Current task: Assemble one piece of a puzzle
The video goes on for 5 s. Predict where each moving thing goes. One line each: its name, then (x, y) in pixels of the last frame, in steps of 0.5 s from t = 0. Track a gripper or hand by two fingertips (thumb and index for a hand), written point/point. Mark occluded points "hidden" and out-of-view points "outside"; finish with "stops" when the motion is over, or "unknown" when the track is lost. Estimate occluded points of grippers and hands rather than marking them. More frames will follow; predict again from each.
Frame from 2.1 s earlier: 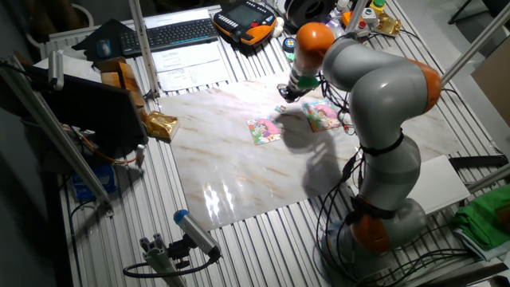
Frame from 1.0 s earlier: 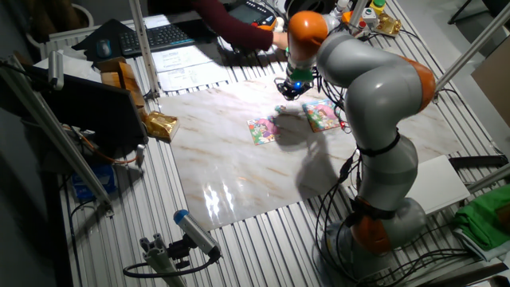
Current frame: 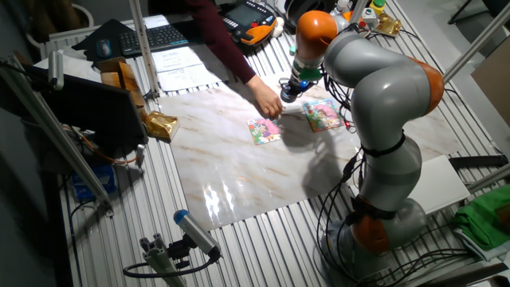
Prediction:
small colorful puzzle piece: (280, 109) (283, 104) (285, 98) (286, 96) stops
human hand: (279, 106)/(281, 112) (281, 100)/(284, 106) (283, 94)/(286, 100) (284, 92)/(288, 98) (285, 93)/(289, 100) (285, 94)/(290, 101) (285, 91)/(290, 101) (284, 90)/(290, 101) (280, 90)/(284, 98) (264, 75)/(269, 83) (244, 42)/(249, 49)

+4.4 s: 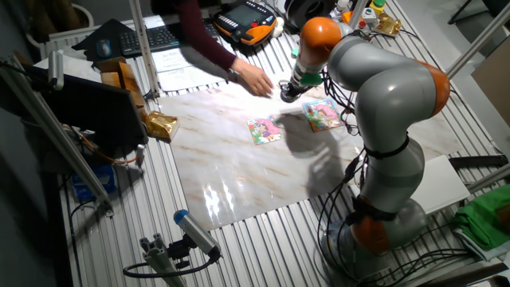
human hand: (269, 82)/(273, 89) (248, 49)/(253, 55) (227, 16)/(233, 22) outside outside outside outside outside outside outside (252, 50)/(257, 64)

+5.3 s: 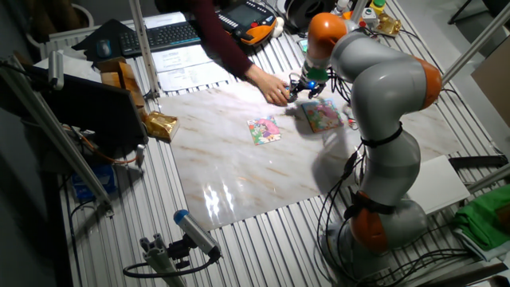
round blue and black tin: (289, 95) (288, 102) stops
robot gripper: (292, 92)/(297, 95) (292, 92)/(297, 95) (285, 92)/(291, 95) (281, 93)/(286, 95) (282, 95)/(288, 97) (285, 99)/(290, 102) (285, 100)/(291, 102) stops
human hand: (288, 85)/(289, 98) (277, 88)/(276, 101) outside outside outside outside outside outside outside outside outside

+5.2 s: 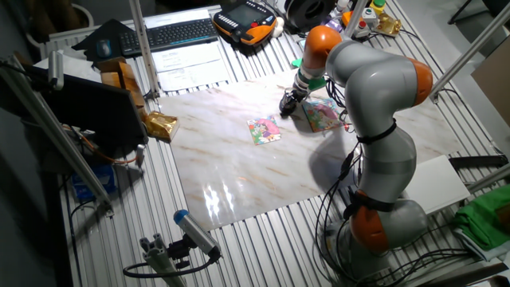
small colorful puzzle piece: (288, 103) (288, 103) (288, 103) (288, 102) (285, 99) (279, 102) (274, 108) (270, 112) (266, 118) (263, 122) (261, 124)
robot gripper: (284, 104)/(290, 106) (284, 104)/(290, 106) (285, 103)/(290, 105) (285, 101)/(290, 104) (283, 99)/(288, 101) (277, 101)/(281, 104) (272, 107)/(277, 110) (268, 112)/(273, 115) (264, 117)/(269, 119) (260, 121)/(265, 124) (259, 123)/(264, 125)

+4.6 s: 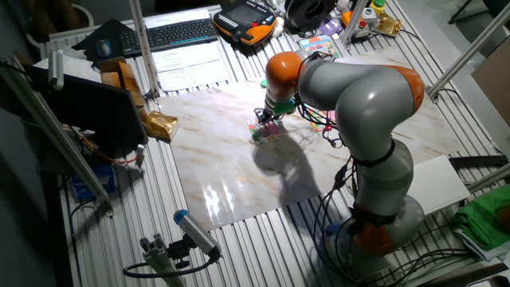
small colorful puzzle piece: (262, 123) (261, 124) (261, 125) (262, 123) (263, 123) (263, 123) (263, 123) (271, 120) (281, 110) (287, 104) (288, 104)
robot gripper: (260, 122)/(265, 124) (259, 123)/(264, 126) (258, 124)/(263, 126) (260, 122)/(265, 124) (266, 115)/(271, 118) (276, 106)/(281, 109) (284, 97)/(289, 100) (287, 96)/(292, 98) (288, 96)/(294, 99) stops
human hand: outside outside outside outside outside (238, 72)/(237, 85) (271, 116)/(275, 124) (272, 113)/(271, 119) (282, 106)/(281, 112) (288, 102)/(288, 109) (288, 99)/(287, 108)

